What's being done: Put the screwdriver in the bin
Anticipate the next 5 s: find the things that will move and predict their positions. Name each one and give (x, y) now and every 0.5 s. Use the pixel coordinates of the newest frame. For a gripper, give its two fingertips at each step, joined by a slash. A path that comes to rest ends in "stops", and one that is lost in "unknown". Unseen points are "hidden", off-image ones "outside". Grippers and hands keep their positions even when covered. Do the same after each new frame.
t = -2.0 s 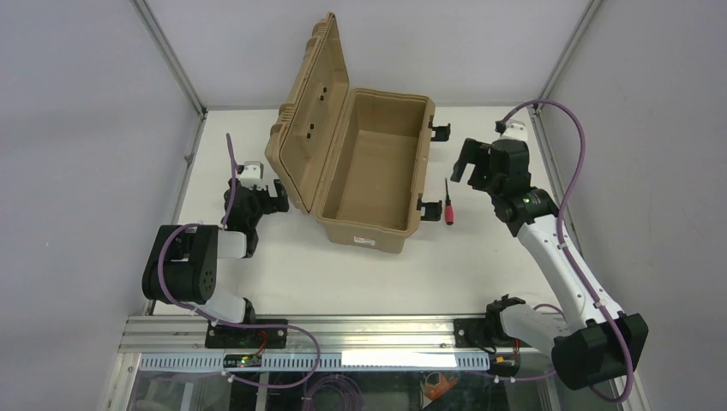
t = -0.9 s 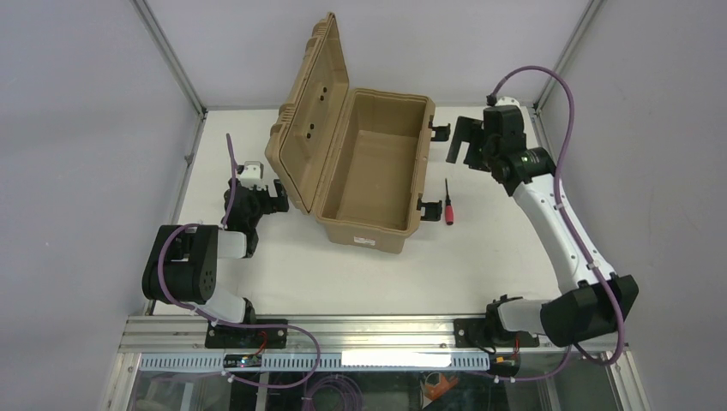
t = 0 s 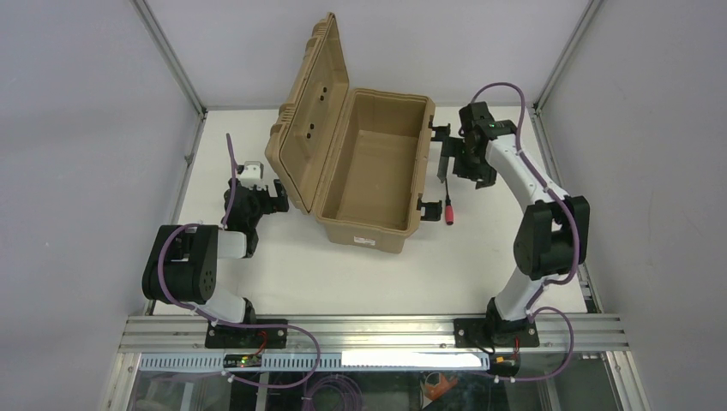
red-handled screwdriver: (449, 202) (449, 202) (449, 202) (449, 202) (450, 202) (451, 202) (457, 184) (460, 156) (438, 136) (396, 140) (377, 153)
right gripper: (441, 181)/(477, 188) (438, 196)/(473, 204) (438, 203)/(466, 209) (441, 208)/(459, 212) (445, 210)/(456, 212) (446, 210)/(456, 212) (453, 193)/(462, 195) (456, 166)/(465, 169) (434, 147)/(443, 149) (391, 150)/(400, 152) (373, 163)/(382, 165)

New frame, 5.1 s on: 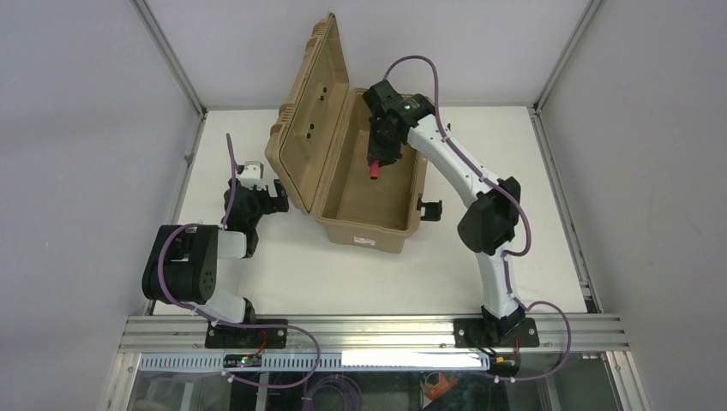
red-handled screwdriver: (375, 154) (372, 166) (372, 177) (375, 181) stops
right gripper: (370, 165)/(379, 167) (368, 176)/(377, 178) (368, 185)/(377, 187) (369, 188)/(380, 191) (369, 188)/(384, 192) (366, 182)/(390, 187) (365, 154)/(399, 161) (396, 138)/(434, 146) (437, 144)/(477, 155) (453, 170)/(492, 184) (457, 188)/(495, 202)

